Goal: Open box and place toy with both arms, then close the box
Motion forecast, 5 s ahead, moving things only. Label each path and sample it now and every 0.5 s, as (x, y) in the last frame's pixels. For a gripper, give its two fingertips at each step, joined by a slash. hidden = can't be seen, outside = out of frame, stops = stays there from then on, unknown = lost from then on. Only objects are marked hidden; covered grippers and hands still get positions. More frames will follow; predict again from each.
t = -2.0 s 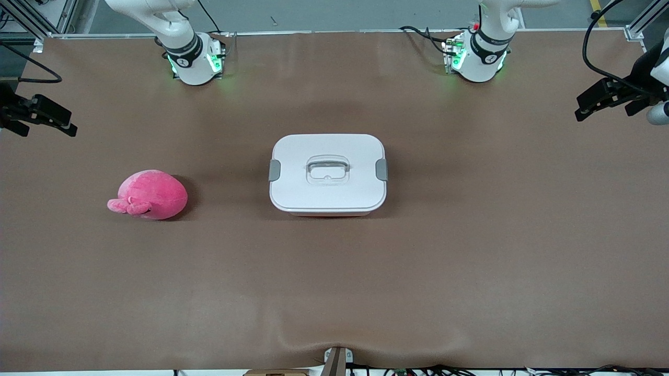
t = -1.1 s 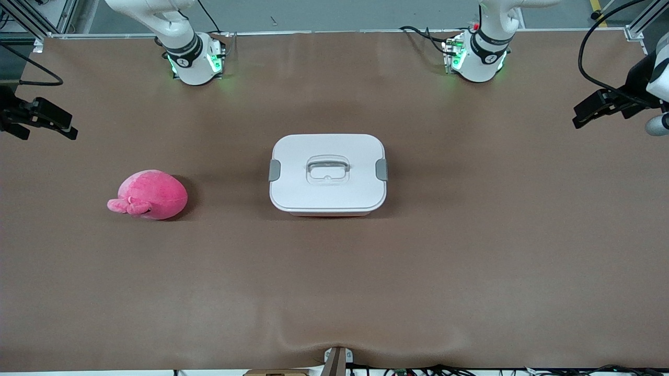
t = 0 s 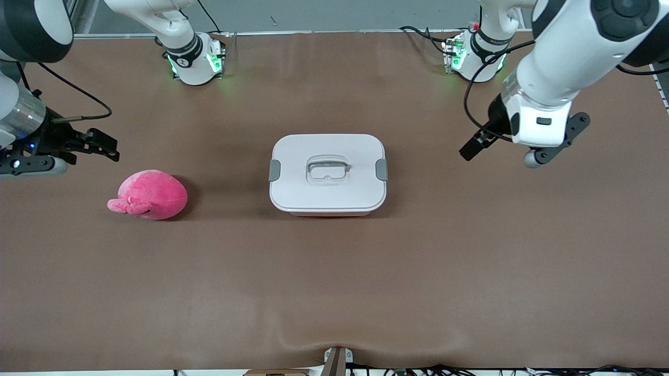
pink plush toy: (151, 194) (151, 194) (151, 194) (151, 194) (151, 194) (151, 194) (150, 194) (149, 193) (148, 192) (153, 190) (192, 189)
white box lid with grey handle: (328, 172) (328, 172) (328, 172) (328, 172) (328, 172) (328, 172) (328, 172) (328, 172) (328, 173) (329, 172) (348, 168)
robot's left gripper: (464, 156)/(492, 132) (417, 155)/(437, 126) (378, 161)/(389, 130) (348, 163)/(351, 132) (338, 168)/(336, 140) (328, 173)/(327, 148) (320, 171)/(321, 149) (321, 170)/(322, 156) (322, 167)/(322, 165) (323, 167)/(323, 165) (334, 157)/(334, 155)
robot's right gripper: (77, 161)/(116, 158) (98, 180)/(133, 175) (102, 197)/(136, 192) (113, 210)/(145, 205) (118, 211)/(150, 205) (126, 210)/(145, 207) (133, 209)/(134, 209) (126, 206)/(128, 206) (117, 197)/(119, 196) (132, 190)/(134, 189) (173, 179)/(175, 177)

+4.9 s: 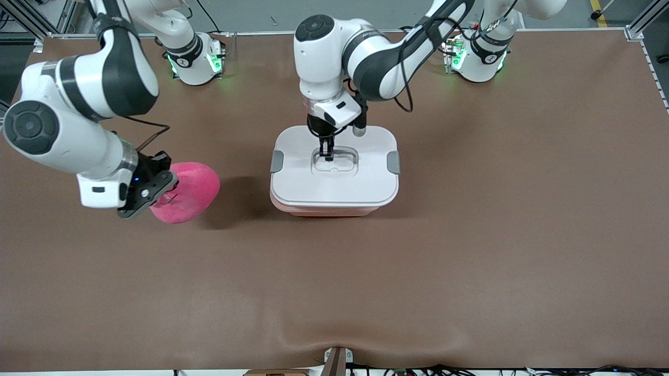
pink plush toy: (184, 192) (212, 182) (244, 175) (277, 170) (289, 171) (296, 173) (303, 175) (316, 176) (331, 177) (340, 178) (340, 178)
white box lid with grey handle: (334, 166) (379, 172) (439, 191) (475, 195) (481, 192) (481, 189) (482, 186) (480, 184) (477, 182) (474, 180) (464, 177)
robot's left gripper: (329, 159)/(329, 157) (366, 161)/(366, 158) (439, 187)/(439, 185) (478, 188)/(479, 186) (489, 186)/(491, 183) (493, 187)/(495, 185) (486, 185)/(488, 183) (486, 179)/(487, 177) (481, 178)/(482, 176) (479, 178)/(480, 175) (469, 174)/(471, 172)
robot's right gripper: (163, 183)/(165, 181) (199, 169)/(200, 167) (238, 155)/(239, 153) (279, 145)/(279, 144) (296, 148)/(295, 146) (300, 145)/(299, 144) (301, 147)/(299, 143) (305, 155)/(294, 131) (267, 172)/(261, 141) (184, 186)/(198, 151) (118, 197)/(146, 164)

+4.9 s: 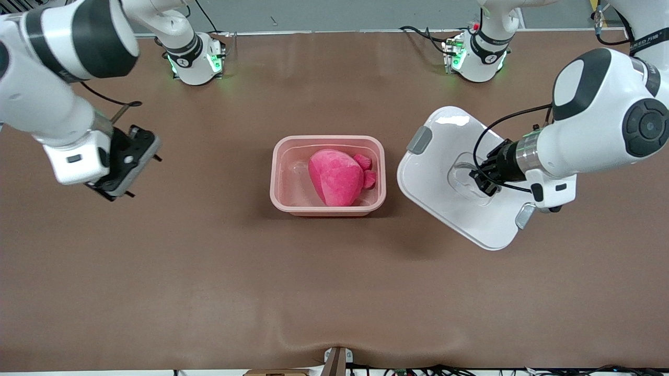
white box lid with grey handle: (467, 179) (448, 171) (420, 171) (392, 171) (367, 171) (353, 171) (339, 171) (334, 172) (329, 172) stops
robot's left gripper: (472, 175)/(473, 173) (454, 168)/(455, 166) (436, 166)/(437, 164) (404, 169)/(405, 167) (365, 168)/(366, 165) (338, 166)/(338, 163) (332, 166)/(332, 164) (328, 165)/(328, 163) (323, 167)/(323, 165) stops
robot's right gripper: (129, 194)/(155, 161) (63, 183)/(103, 158) (50, 168)/(93, 155) (36, 152)/(73, 152) (23, 145)/(63, 147) (21, 143)/(63, 145) (16, 140)/(59, 142) (21, 141)/(63, 142) (25, 141)/(68, 142) stops

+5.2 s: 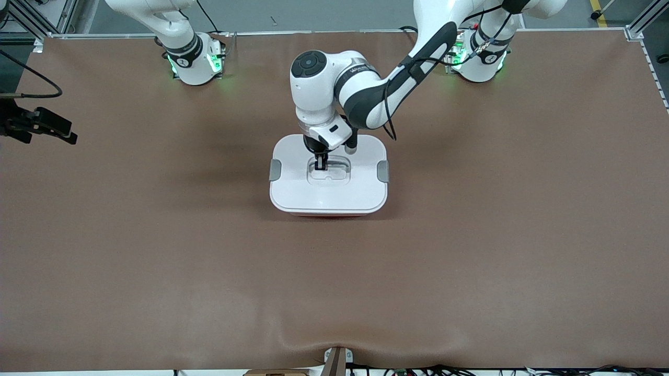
robot's left gripper: (323, 169)/(323, 167) (323, 168)/(323, 167) (322, 168)/(322, 166) (323, 173)/(323, 165) (329, 172)/(331, 145) (391, 184)/(397, 152) (451, 193)/(462, 160) (503, 204)/(519, 171) (567, 163)/(595, 139) (569, 125)/(608, 114) (542, 104)/(587, 99)

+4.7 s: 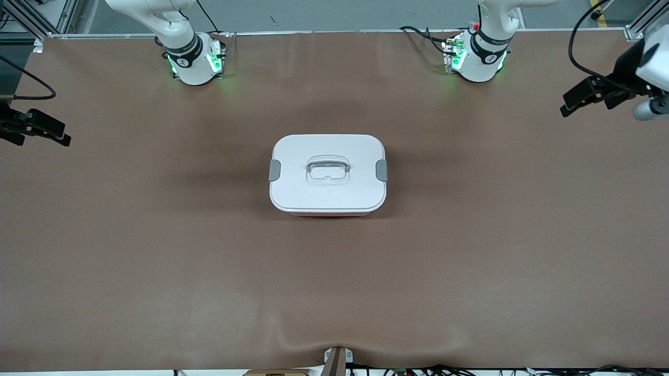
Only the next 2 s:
robot's left gripper: (564, 114)/(605, 107) (544, 104)/(589, 99) (560, 105)/(606, 100) stops

